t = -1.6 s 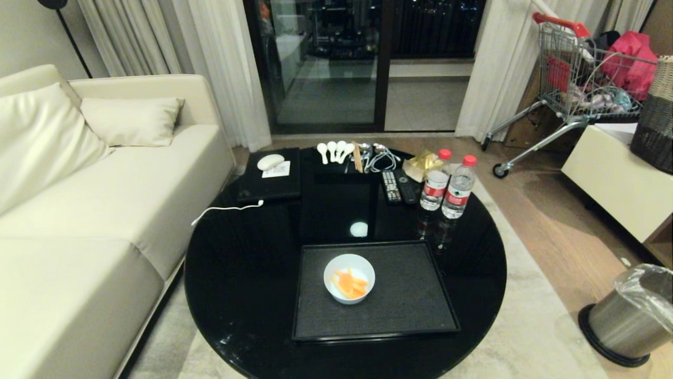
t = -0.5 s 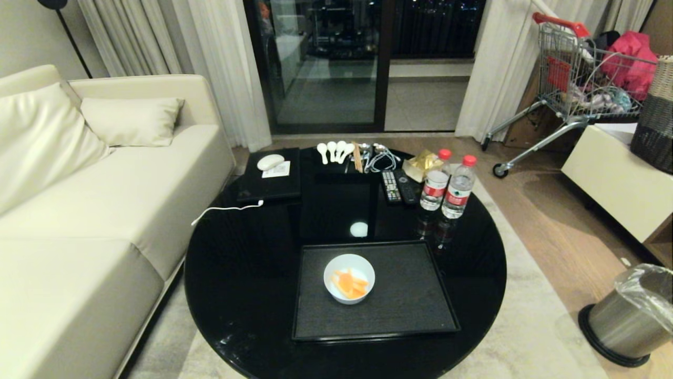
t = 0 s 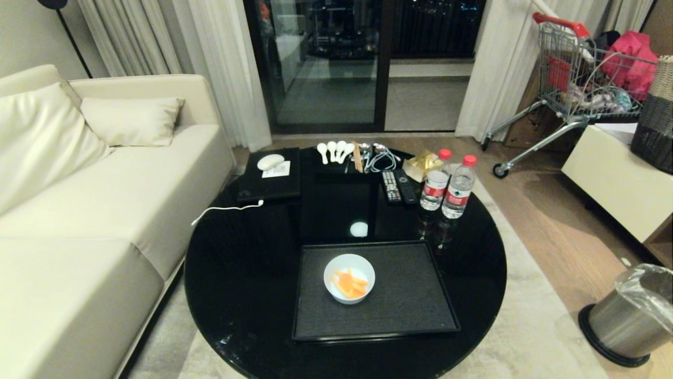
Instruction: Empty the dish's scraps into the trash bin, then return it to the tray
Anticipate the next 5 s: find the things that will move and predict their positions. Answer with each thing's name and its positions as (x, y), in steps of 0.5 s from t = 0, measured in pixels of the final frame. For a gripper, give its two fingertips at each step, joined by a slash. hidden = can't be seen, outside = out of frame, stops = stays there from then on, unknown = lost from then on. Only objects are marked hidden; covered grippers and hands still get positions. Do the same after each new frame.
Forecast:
light blue bowl with scraps: (349, 279) (349, 279) (349, 279) (349, 279) (349, 279) (349, 279) (349, 279) (351, 278) (355, 273) (360, 269) (367, 264)
robot's right gripper: outside (526, 216)/(527, 216) (416, 231)/(417, 231) (373, 240)/(388, 234) (363, 250)/(394, 239) (361, 263)/(395, 252) (359, 260)/(394, 249) (359, 266)/(394, 254) (372, 266)/(388, 260) (379, 264)/(381, 264) (383, 263)/(385, 263)

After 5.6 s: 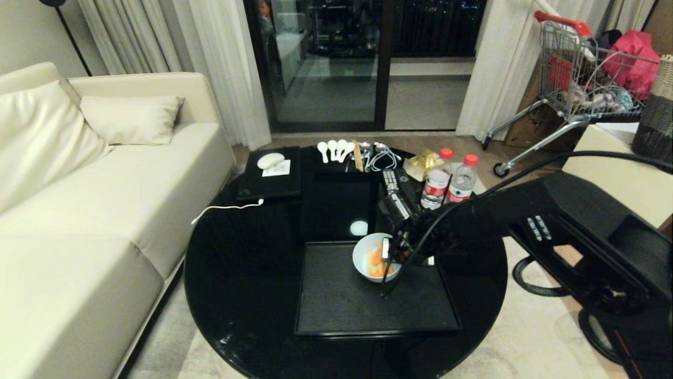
light blue bowl with scraps: (377, 258) (424, 250) (481, 260) (510, 291) (539, 322) (566, 350) (562, 349) (559, 348) stops
robot's right gripper: (400, 254)/(403, 254) (446, 250)/(448, 250) (508, 268)/(510, 269) (581, 343)/(584, 345) (596, 365)/(600, 367) (596, 363)/(600, 365) (590, 359)/(593, 360) stops

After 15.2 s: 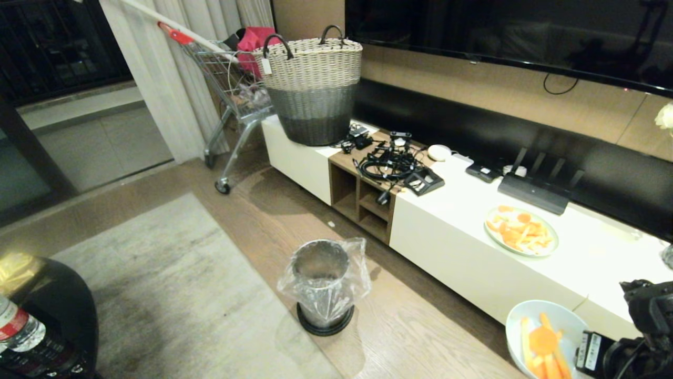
light blue bowl with scraps: (552, 344) (547, 337) (527, 331) (504, 302) (491, 288) (480, 275) (486, 288) (492, 297) (482, 281) (465, 254) (447, 227)
robot's right gripper: (582, 355)/(586, 356) (577, 344)/(581, 346) (551, 331)/(554, 332) (526, 298)/(528, 299) (510, 281)/(513, 282) (501, 274)/(504, 275) (507, 288)/(510, 288) (516, 299)/(519, 299) (518, 299)/(521, 299) (510, 283)/(513, 284) (474, 232)/(477, 233)

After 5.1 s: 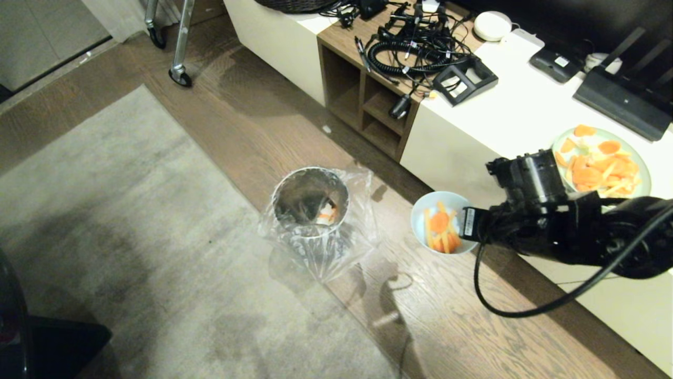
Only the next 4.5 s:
light blue bowl with scraps: (445, 223) (400, 188) (367, 169) (340, 158) (322, 154) (307, 154) (296, 162) stops
robot's right gripper: (468, 225)/(471, 225) (420, 184)/(422, 184) (391, 158)/(393, 157) (361, 141)/(363, 141) (345, 135)/(347, 134) (328, 130)/(331, 129) (315, 135)/(317, 133) (327, 125)/(329, 123) (308, 135)/(310, 133) (308, 131)/(310, 129)

